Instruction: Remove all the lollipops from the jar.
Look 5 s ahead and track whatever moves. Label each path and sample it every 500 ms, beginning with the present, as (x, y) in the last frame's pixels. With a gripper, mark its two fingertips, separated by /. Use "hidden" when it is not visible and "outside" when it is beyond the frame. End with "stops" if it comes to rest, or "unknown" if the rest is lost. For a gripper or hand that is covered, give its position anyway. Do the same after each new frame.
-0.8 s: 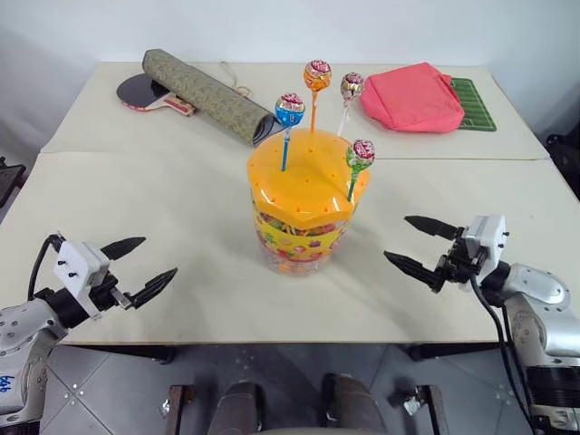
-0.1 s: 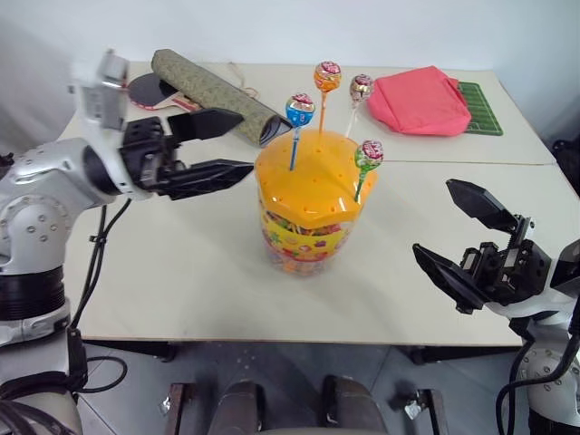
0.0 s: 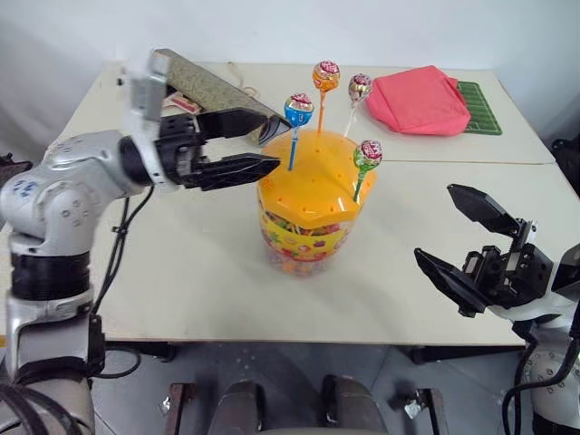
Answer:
blue lollipop: (298, 124) (300, 122) (226, 185) (152, 248) (166, 248) (174, 244) (173, 245) stops
green lollipop: (365, 164) (369, 164) (374, 165) (379, 167) (375, 166) (374, 166) (395, 189) (421, 218) (447, 247) (433, 245) (432, 245)
orange lollipop: (325, 89) (329, 88) (333, 88) (337, 89) (335, 90) (336, 90) (334, 89) (330, 89) stops
left gripper: (268, 118)/(281, 161) (304, 138)/(308, 151) (230, 194)/(233, 202) (155, 251)/(158, 253) (159, 219)/(164, 238) (154, 174)/(163, 213) (173, 184)/(179, 227) (196, 197)/(199, 246) (219, 209)/(219, 265) (190, 149)/(198, 191) (184, 137)/(195, 175)
right gripper: (448, 186)/(415, 249) (469, 194)/(432, 255) (433, 206)/(415, 274) (397, 217)/(397, 293) (378, 196)/(374, 255) (353, 169)/(344, 212) (386, 191)/(376, 216) (425, 216)/(412, 236) (465, 242)/(448, 256) (396, 143)/(379, 165) (342, 112)/(333, 125)

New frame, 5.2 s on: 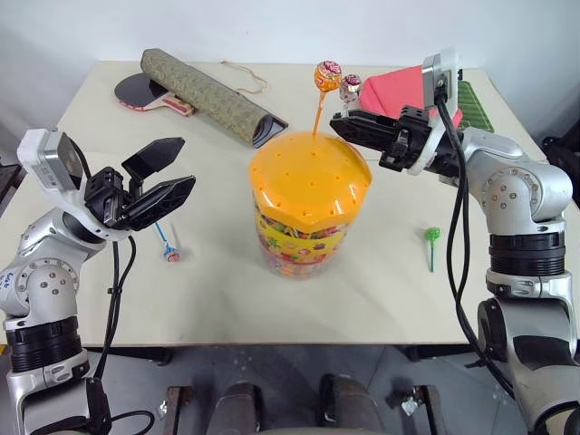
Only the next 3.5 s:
blue lollipop: (168, 247) hidden hidden (164, 249) (164, 249) (164, 249) (160, 249) (155, 248)
brown lollipop with white stick: (349, 99) (460, 171) (482, 246) (481, 250) (480, 251) hidden (481, 251) (478, 248)
orange lollipop: (325, 88) (326, 88) (314, 89) (316, 88) (317, 88) (347, 63) (456, 99) (491, 222)
candy jar with orange lid: (307, 201) (309, 201) (301, 201) (301, 201) (301, 201) (297, 195) (289, 197) (284, 197)
left gripper: (185, 140)/(196, 178) (225, 208)/(222, 261) (225, 213)/(222, 264) (174, 166)/(180, 203) (176, 164)/(184, 200) (183, 165)/(192, 206) (205, 190)/(208, 242) (226, 231)/(223, 287)
right gripper: (333, 115)/(329, 122) (454, 186)/(450, 189) (472, 235)/(467, 243) (410, 134)/(396, 167) (337, 106)/(327, 131) (331, 85)/(329, 92) (447, 109)/(444, 115) (492, 236)/(489, 238)

